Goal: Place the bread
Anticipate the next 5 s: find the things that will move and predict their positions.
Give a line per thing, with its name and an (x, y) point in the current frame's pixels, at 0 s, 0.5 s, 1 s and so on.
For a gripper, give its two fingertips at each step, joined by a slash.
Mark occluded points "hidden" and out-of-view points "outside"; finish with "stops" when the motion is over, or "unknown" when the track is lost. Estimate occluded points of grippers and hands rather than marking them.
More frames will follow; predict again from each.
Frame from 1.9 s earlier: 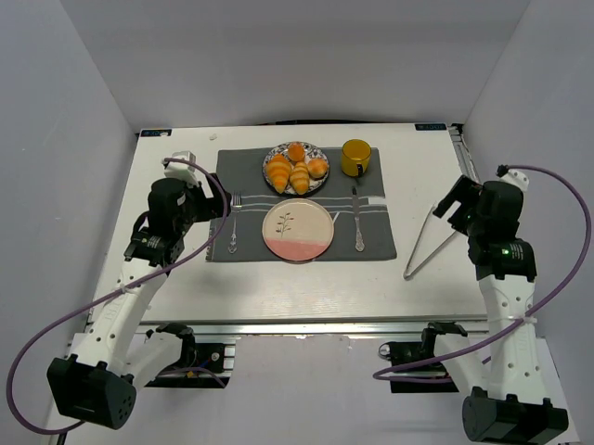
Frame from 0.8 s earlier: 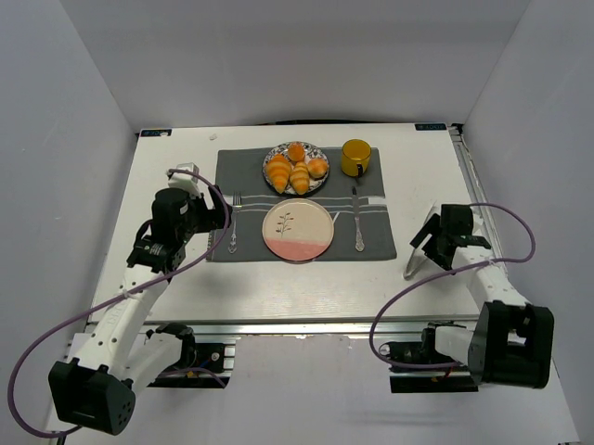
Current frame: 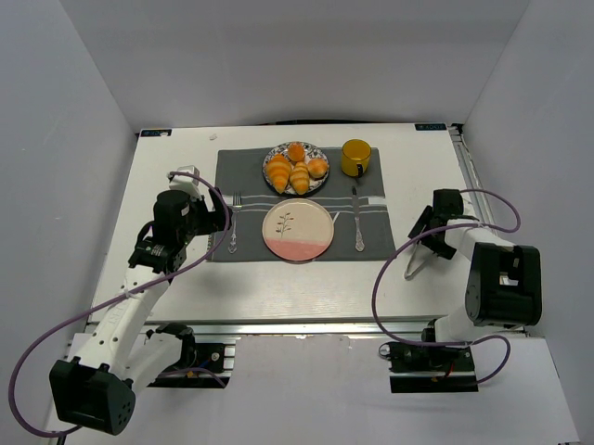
metal tongs: (434, 237) (434, 237) (434, 237) (432, 236) (431, 236) (435, 233) (443, 206) (407, 184) (349, 187) (323, 187) (317, 192)
robot's left gripper: (200, 213)/(230, 210) (200, 213)/(229, 210) (200, 213)/(229, 210) (199, 213)/(229, 210) (199, 214)/(229, 211) (199, 214)/(228, 211) (200, 215)/(229, 212) (201, 211)/(230, 207) (199, 203)/(228, 199) (195, 203)/(224, 197) (196, 210)/(225, 204)
robot's right gripper: (417, 240)/(439, 253) (418, 237)/(440, 250) (417, 237)/(439, 250) (412, 238)/(434, 252) (409, 243)/(431, 258) (416, 247)/(429, 257) (428, 217)/(444, 226) (397, 190)/(412, 194) (335, 194)/(349, 193) (321, 194)/(335, 193) (315, 199)/(328, 198)

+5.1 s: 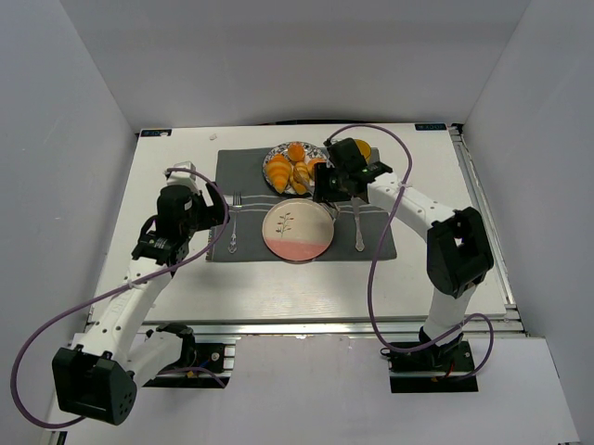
metal tongs: (316, 193) (316, 195) (316, 195) (317, 191) (320, 195) (325, 225) (328, 241) (329, 242) (328, 243) (335, 236) (402, 210)
striped bread roll: (300, 178) (300, 178) (300, 178) (299, 172) (295, 174) (291, 203) (296, 221) (299, 223) (300, 227) stops
robot's right gripper: (314, 199)/(328, 198) (312, 201)/(326, 200) (314, 202)/(328, 201) (317, 200)/(324, 199) (324, 188)/(331, 187) (329, 244)/(335, 241) (330, 252)/(336, 249) (329, 252)/(337, 248) (329, 254)/(341, 249) (330, 252)/(343, 247) (389, 216)/(404, 218)

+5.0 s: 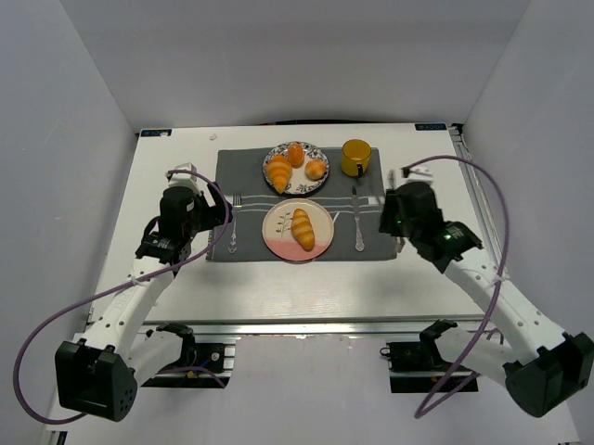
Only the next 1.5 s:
metal tongs: (401, 210) (444, 238) (434, 256) (433, 257)
robot's right gripper: (381, 218)/(397, 219) (426, 250)/(438, 257) (411, 265)/(434, 280) (416, 209)/(443, 225)

